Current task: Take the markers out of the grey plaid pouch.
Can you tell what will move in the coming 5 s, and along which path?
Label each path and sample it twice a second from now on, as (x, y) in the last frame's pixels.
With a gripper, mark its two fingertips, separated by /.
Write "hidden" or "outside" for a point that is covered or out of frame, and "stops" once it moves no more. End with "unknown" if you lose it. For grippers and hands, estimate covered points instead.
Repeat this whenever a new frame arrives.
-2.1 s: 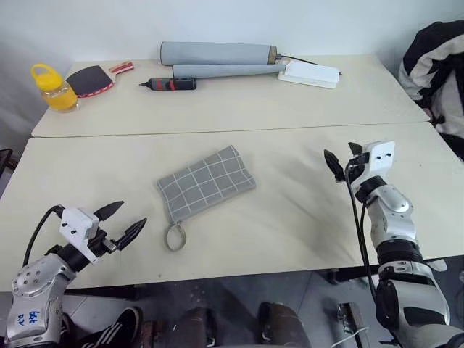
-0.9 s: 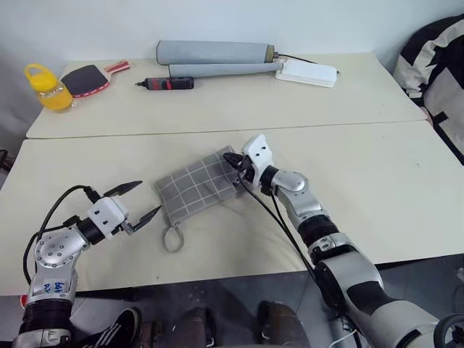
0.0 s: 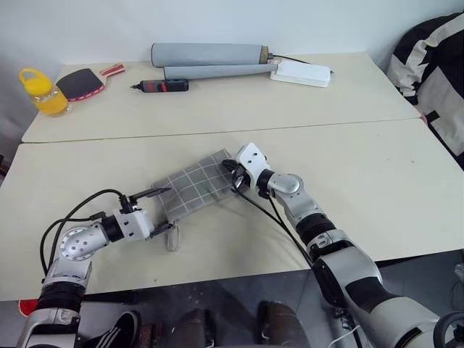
grey plaid pouch: (200, 186) (198, 181) (218, 180) (232, 180) (230, 180) (229, 181) (231, 179) (233, 178) (235, 179) (239, 182) (242, 182)
left gripper: (172, 189)/(174, 225) (174, 196)/(167, 207) (193, 195)/(187, 203) (207, 194)/(201, 200) (204, 193)/(199, 199) (202, 193)/(197, 199) (201, 190)/(199, 195) (201, 186)/(200, 191) (204, 185)/(205, 191) (213, 189)/(215, 194) (214, 187)/(216, 193)
right gripper: (221, 162)/(227, 159) (225, 162)/(229, 159) (219, 205)/(226, 190) (226, 229)/(233, 209) (252, 212)/(257, 199) (278, 194)/(280, 190) (270, 190)/(271, 186) (256, 185)/(255, 180) (245, 185)/(244, 180) (233, 191)/(234, 186) (232, 188)/(240, 175)

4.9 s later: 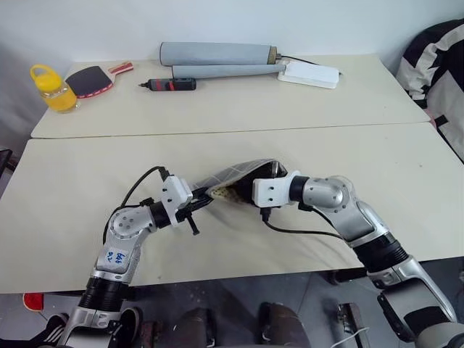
grey plaid pouch: (241, 182) (246, 180) (264, 183) (265, 187) (265, 191) (268, 191) (268, 179) (258, 168) (233, 157) (231, 159) (230, 161)
black marker with red cap: hidden hidden hidden hidden hidden hidden (281, 178) (286, 167) (293, 152) (304, 164) (315, 176)
left gripper: (213, 188)/(216, 194) (215, 183)/(218, 190) (236, 190)/(238, 194) (239, 193)/(241, 196) (239, 196)/(241, 199) (241, 195)/(243, 198) (238, 183)/(240, 186) (223, 169)/(226, 173) (197, 162)/(202, 165) (197, 165)/(201, 168) (197, 169)/(200, 171)
right gripper: (232, 189)/(241, 175) (233, 183)/(239, 174) (250, 188)/(253, 179) (251, 193)/(256, 182) (249, 196)/(252, 186) (262, 190)/(264, 186) (273, 181)/(274, 176) (273, 169)/(275, 164) (301, 159)/(303, 149) (308, 172)/(313, 161) (315, 185)/(323, 173)

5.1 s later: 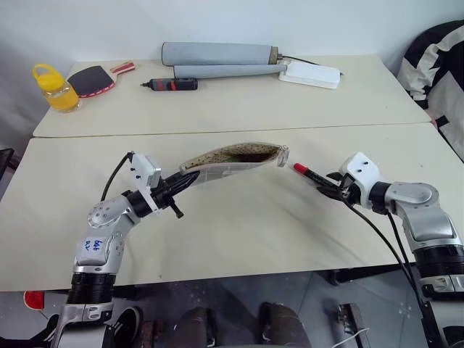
grey plaid pouch: (230, 161) (236, 172) (245, 181) (256, 189) (257, 194) (256, 191) (254, 188) (252, 185) (257, 186) (270, 185) (274, 179)
left gripper: (196, 170)/(200, 172) (204, 180)/(208, 183) (214, 190)/(217, 193) (227, 193)/(230, 197) (229, 198)/(232, 201) (228, 196)/(231, 199) (228, 193)/(231, 196) (227, 192)/(230, 195) (231, 191)/(233, 194) (241, 189)/(244, 192) (249, 182)/(252, 186)
right gripper: (316, 188)/(326, 175) (285, 183)/(293, 172) (261, 179)/(263, 174) (268, 190)/(271, 185) (249, 196)/(251, 189) (248, 200)/(253, 185) (245, 198)/(250, 183) (238, 197)/(244, 182) (241, 197)/(247, 182) (251, 194)/(257, 181) (251, 192)/(257, 179)

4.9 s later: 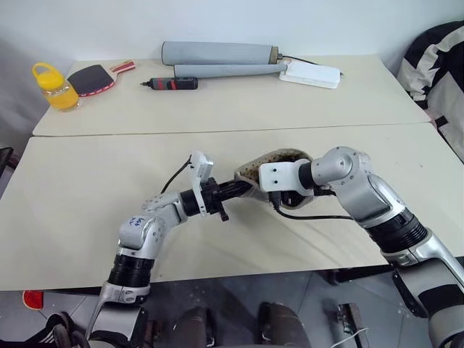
grey plaid pouch: (275, 178) (273, 183) (277, 187) (277, 188) (283, 188) (273, 179) (223, 154) (210, 151) (201, 144) (194, 141) (194, 150)
green highlighter: hidden hidden hidden hidden (294, 194) (289, 175) (273, 149) (268, 144) (280, 136) (291, 186) (282, 184)
left gripper: (250, 182)/(253, 186) (245, 182)/(249, 186) (240, 185)/(248, 193) (241, 187)/(245, 191) (244, 184)/(248, 188) (230, 177)/(234, 180) (175, 140)/(180, 143) (165, 141)/(169, 144) (159, 138)/(164, 142) (167, 149)/(171, 153) (176, 168)/(181, 175)
right gripper: (251, 191)/(257, 178) (254, 194)/(259, 182) (254, 197)/(260, 185) (254, 198)/(260, 186) (272, 194)/(275, 182) (284, 182)/(288, 167) (267, 161)/(276, 142) (260, 152)/(273, 138) (272, 146)/(283, 131) (288, 192)/(291, 178) (278, 191)/(281, 175)

